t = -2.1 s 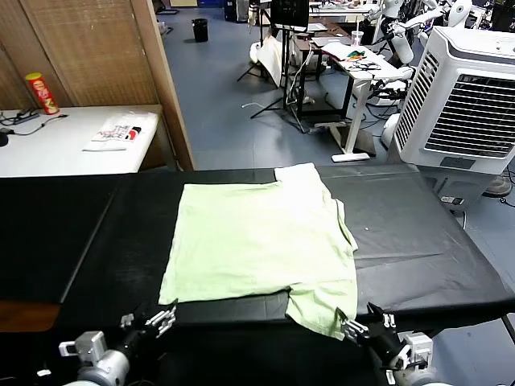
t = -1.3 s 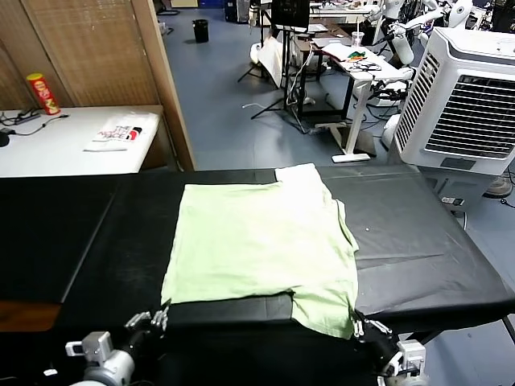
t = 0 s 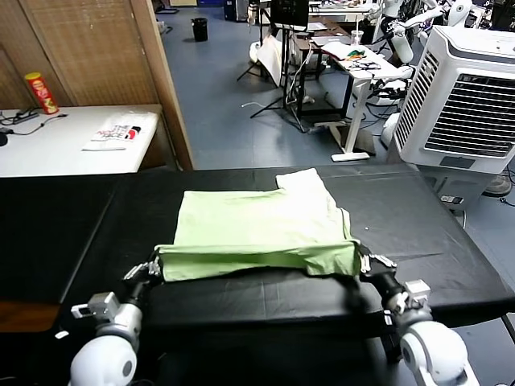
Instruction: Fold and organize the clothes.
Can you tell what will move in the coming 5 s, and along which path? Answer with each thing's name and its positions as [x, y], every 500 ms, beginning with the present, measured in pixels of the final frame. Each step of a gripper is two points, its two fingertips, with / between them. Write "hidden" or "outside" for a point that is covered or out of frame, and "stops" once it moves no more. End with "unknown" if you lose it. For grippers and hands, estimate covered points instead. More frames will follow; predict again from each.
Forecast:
light green shirt: [264, 229] [264, 228] [264, 227] [264, 227] [265, 228] [264, 238] [263, 250] stops
robot's left gripper: [159, 250]/[162, 249] [160, 247]/[162, 246] [145, 253]/[174, 251] [153, 267]/[181, 266] [168, 269]/[171, 269] [157, 275]/[160, 275] [153, 304]/[156, 305] [127, 304]/[162, 307] [147, 225]/[176, 223] [169, 211]/[194, 210] [174, 216]/[193, 215]
robot's right gripper: [354, 238]/[352, 239] [344, 232]/[335, 234] [362, 243]/[334, 251] [348, 265]/[338, 268] [347, 268]/[345, 269] [359, 281]/[356, 281] [368, 294]/[352, 300] [386, 267]/[353, 277] [371, 204]/[343, 208] [342, 192]/[318, 195] [323, 199]/[311, 199]

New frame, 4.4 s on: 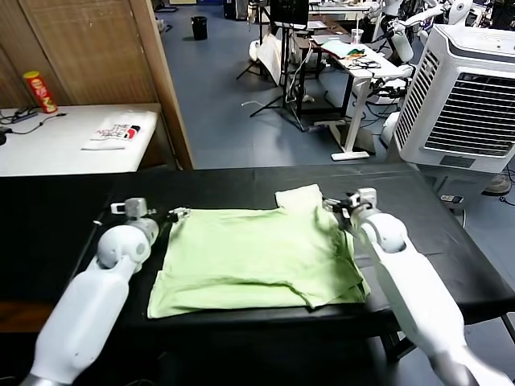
light green shirt: [262, 255] [262, 253] [261, 252] [259, 254] [258, 264] [258, 272] [257, 273] [257, 273] [256, 270] [252, 263] [252, 263]
robot's left gripper: [167, 210]/[193, 209] [172, 215]/[195, 214] [185, 213]/[187, 213] [176, 207]/[179, 207] [170, 241]/[172, 241] [165, 265]/[167, 265] [151, 265]/[174, 269] [162, 250]/[190, 250] [175, 250]/[184, 249] [171, 237]/[177, 237] [144, 238]/[172, 238]
robot's right gripper: [344, 192]/[320, 195] [328, 197]/[310, 198] [317, 196]/[315, 196] [328, 195]/[326, 196] [345, 232]/[343, 232] [340, 251]/[338, 251] [360, 230]/[334, 236] [350, 227]/[324, 232] [339, 237]/[329, 238] [338, 231]/[325, 234] [354, 229]/[327, 235]

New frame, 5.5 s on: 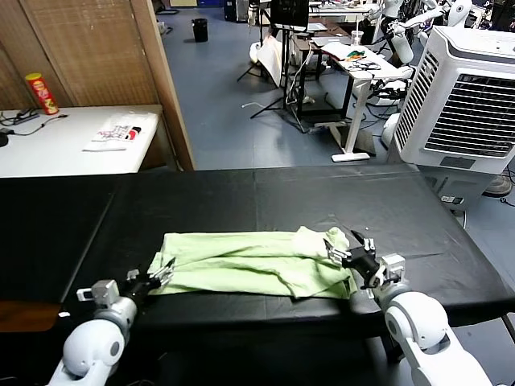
light green shirt: [252, 263] [245, 262] [179, 258] [206, 259] [228, 257] [233, 258] [234, 258] [234, 258] [234, 258] [232, 258] [178, 255]
robot's left gripper: [153, 265]/[179, 263] [164, 261]/[167, 261] [93, 249]/[97, 250] [174, 247]/[177, 247] [243, 239]/[246, 239] [258, 243]/[270, 243] [218, 234]/[248, 237] [176, 244]/[205, 246] [184, 248]/[207, 243] [197, 247]/[200, 246] [168, 249]/[170, 248]
robot's right gripper: [351, 232]/[324, 239] [350, 233]/[322, 241] [353, 233]/[324, 239] [361, 238]/[332, 243] [364, 242]/[334, 246] [355, 241]/[326, 245] [313, 235]/[286, 243] [299, 241]/[272, 253] [308, 231]/[279, 240] [313, 231]/[283, 240] [311, 237]/[281, 247]

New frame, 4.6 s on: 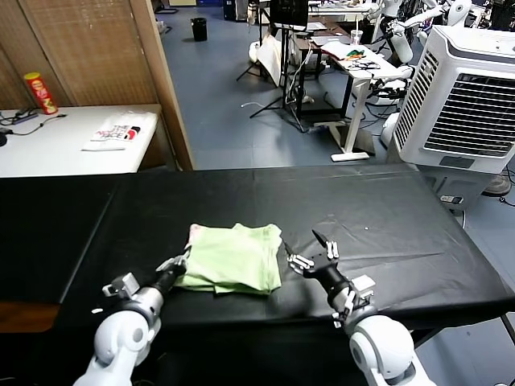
light green shirt: [231, 258] [164, 255] [118, 252] [151, 255] [185, 258] [206, 258] [220, 255] [234, 253] [240, 253] stops
robot's left gripper: [195, 248]/[197, 248] [156, 248]/[159, 248] [71, 226]/[75, 226] [142, 229]/[145, 229] [221, 234]/[231, 236] [208, 232]/[241, 240] [194, 241]/[227, 247] [183, 248]/[217, 251] [172, 255]/[206, 258] [166, 273]/[200, 278] [152, 298]/[187, 300]
robot's right gripper: [313, 231]/[283, 240] [310, 238]/[281, 248] [310, 239]/[280, 249] [315, 247]/[285, 257] [317, 254]/[287, 263] [294, 260]/[267, 264] [257, 261]/[240, 262] [264, 252]/[261, 253] [325, 235]/[303, 242] [364, 272]/[329, 277] [380, 315]/[342, 315]

